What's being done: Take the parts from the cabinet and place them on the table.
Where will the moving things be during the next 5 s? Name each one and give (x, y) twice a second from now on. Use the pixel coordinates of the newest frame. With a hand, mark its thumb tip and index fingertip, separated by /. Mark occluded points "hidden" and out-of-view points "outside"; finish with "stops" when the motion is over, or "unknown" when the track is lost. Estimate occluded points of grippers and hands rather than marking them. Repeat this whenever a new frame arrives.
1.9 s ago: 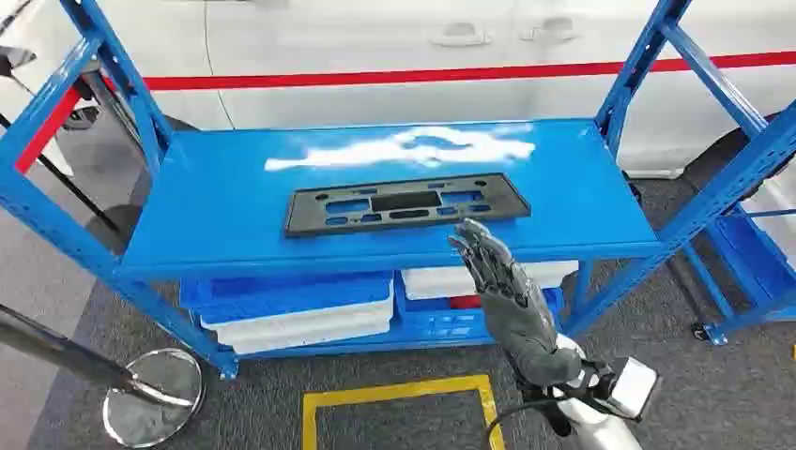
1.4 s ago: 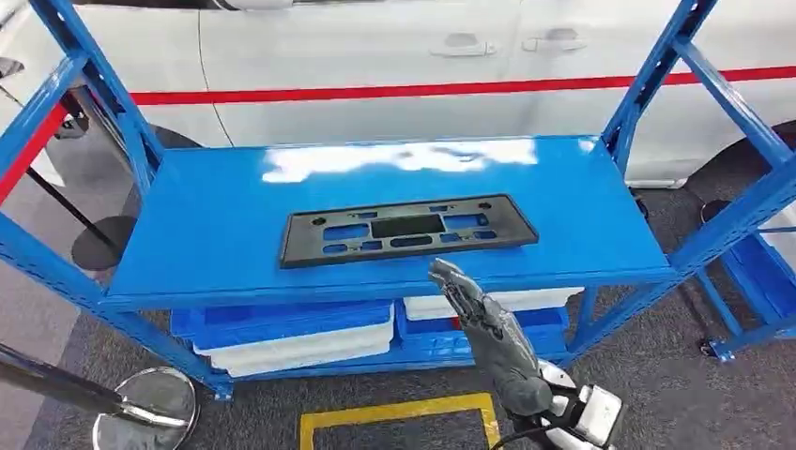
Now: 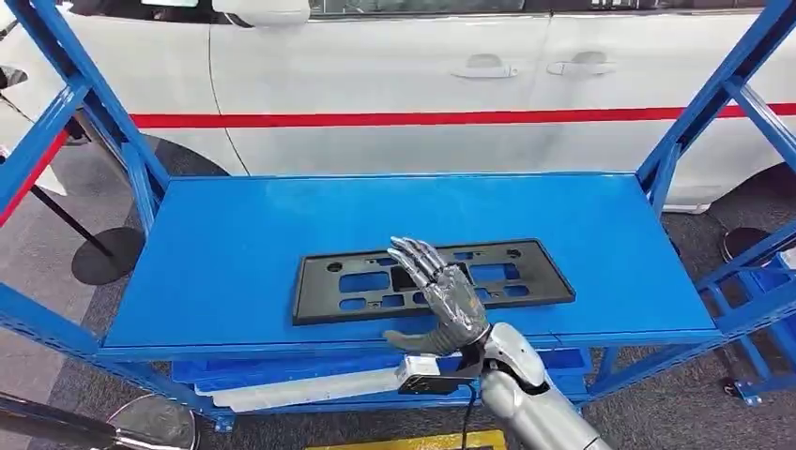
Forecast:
black license plate holder: (432, 281) (428, 284) (426, 286) (416, 289) (424, 283) (429, 275) (436, 268) (449, 261) (462, 253) (462, 256) (440, 275)
right robot hand: (384, 334)/(388, 251) (394, 331)/(378, 265) (402, 328)/(371, 273) (408, 323)/(369, 270) (421, 317)/(396, 284) (429, 310)/(407, 281) (435, 311)/(416, 279) (442, 323)/(432, 288) (449, 336)/(448, 297) (447, 350)/(452, 307) (432, 368)/(439, 320)

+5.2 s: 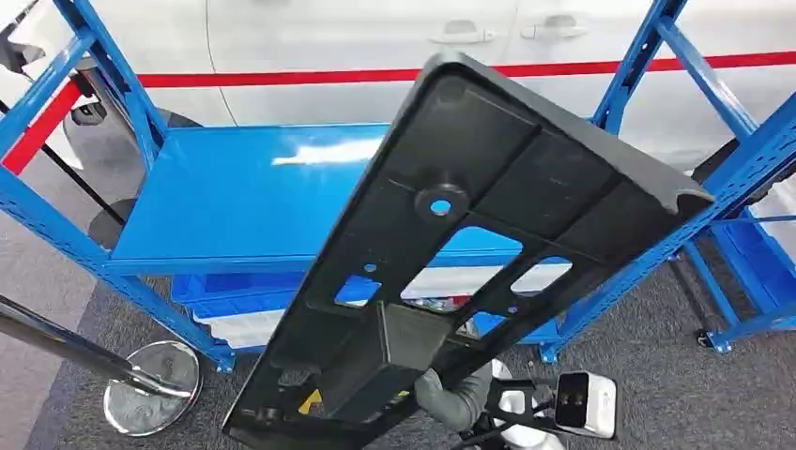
black license plate holder: (430, 283) (429, 301) (440, 290) (457, 272) (479, 283) (505, 280) (533, 266) (509, 266) (492, 275) (487, 301) (495, 296)
right robot hand: (425, 377)/(433, 326) (437, 387)/(423, 326) (445, 378)/(430, 312) (455, 364)/(449, 305) (470, 376)/(469, 309) (495, 371)/(490, 298) (525, 360)/(520, 289) (496, 361)/(488, 289) (477, 369)/(466, 297) (474, 388)/(456, 321) (480, 383)/(464, 315)

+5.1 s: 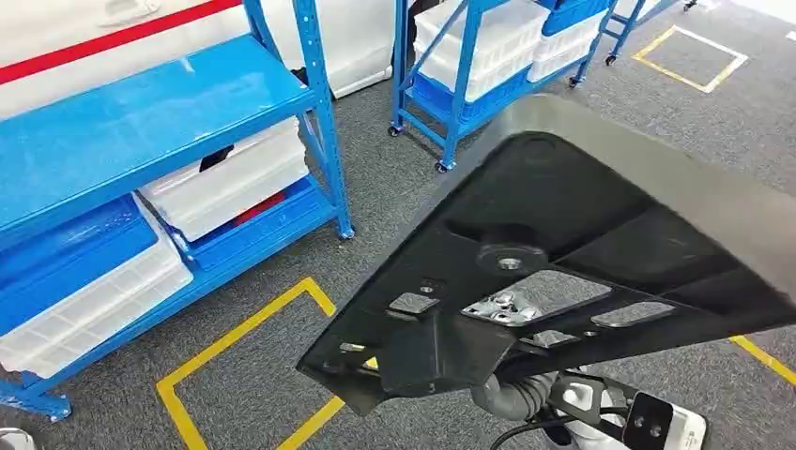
black license plate holder: (496, 295) (492, 274) (479, 266) (460, 272) (438, 280) (417, 288) (406, 294) (406, 298) (406, 298) (402, 300) (408, 291)
right robot hand: (481, 382)/(465, 313) (478, 365)/(461, 293) (471, 358)/(449, 286) (458, 362)/(431, 293) (440, 367)/(412, 301) (421, 373)/(393, 309) (410, 379)/(385, 315) (412, 385)/(387, 318) (413, 384)/(387, 319) (411, 384)/(387, 321) (416, 375)/(397, 313)

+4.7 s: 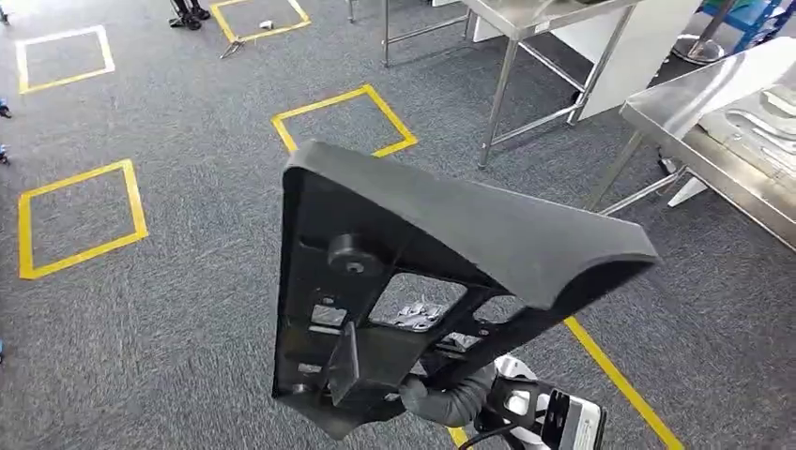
black license plate holder: (400, 302) (413, 284) (430, 268) (449, 262) (455, 260) (454, 243) (451, 227) (449, 222) (449, 223) (449, 228) (451, 232)
right robot hand: (410, 385)/(387, 323) (419, 367)/(404, 307) (432, 352)/(424, 293) (448, 346)/(443, 288) (453, 344)/(449, 286) (448, 330)/(446, 271) (444, 315)/(445, 258) (443, 308)/(446, 254) (442, 309)/(446, 253) (442, 316)/(447, 258) (444, 319)/(449, 262)

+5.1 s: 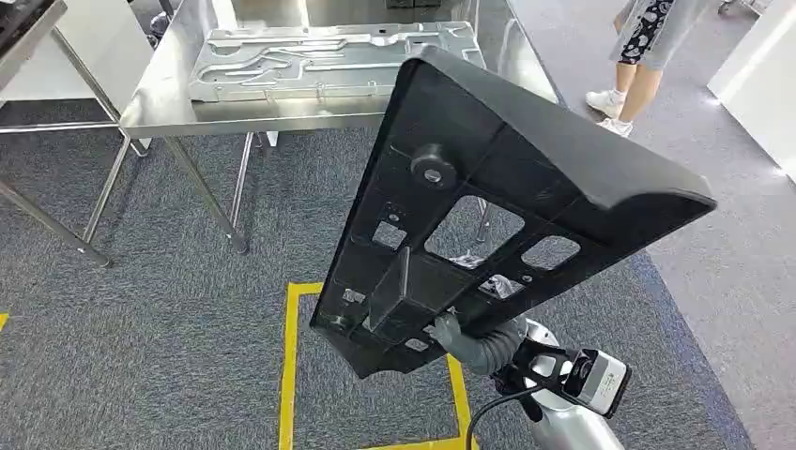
black license plate holder: (451, 232) (458, 231) (460, 231) (461, 229) (461, 231) (463, 238) (467, 256) (471, 262) (486, 231) (475, 148) (383, 187)
right robot hand: (444, 319)/(449, 262) (450, 319)/(454, 262) (453, 318)/(456, 262) (454, 317)/(457, 261) (453, 321)/(458, 263) (454, 328)/(460, 271) (456, 344)/(462, 285) (459, 350)/(466, 291) (475, 321)/(479, 267) (487, 236)/(474, 195) (405, 211)/(385, 180)

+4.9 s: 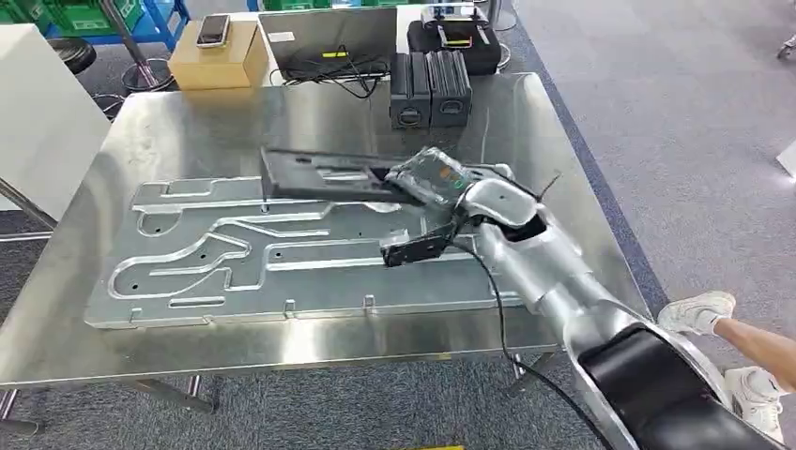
black license plate holder: (383, 181) (383, 210) (384, 233) (389, 237) (394, 242) (401, 229) (398, 203) (392, 170) (382, 139) (381, 112) (372, 96)
right robot hand: (405, 208)/(387, 178) (403, 226)/(378, 190) (420, 247)/(396, 203) (515, 278)/(525, 218) (610, 308)/(653, 233) (657, 370)/(710, 317) (661, 423)/(712, 389) outside outside outside outside

